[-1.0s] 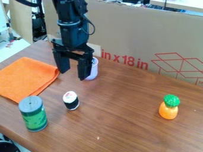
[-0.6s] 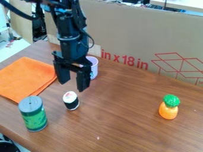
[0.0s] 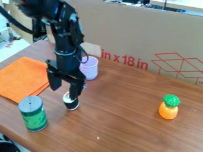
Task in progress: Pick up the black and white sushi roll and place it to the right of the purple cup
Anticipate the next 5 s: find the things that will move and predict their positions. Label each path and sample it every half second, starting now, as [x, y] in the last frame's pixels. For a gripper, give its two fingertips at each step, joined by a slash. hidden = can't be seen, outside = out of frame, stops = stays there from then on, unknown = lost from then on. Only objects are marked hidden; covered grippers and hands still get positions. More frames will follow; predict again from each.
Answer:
black and white sushi roll: [71, 101] [68, 97] [71, 97] [82, 87] [113, 73] [123, 81] [130, 82] stops
black robot gripper: [56, 89]/[74, 98] [59, 93]/[77, 101] [62, 96]/[78, 101] [73, 88]/[87, 92] [104, 74]/[118, 78] [114, 82]/[128, 87] [122, 83]/[134, 87] [115, 79]/[133, 84] [92, 62]/[112, 65] [48, 58]/[68, 62] [21, 55]/[41, 60]

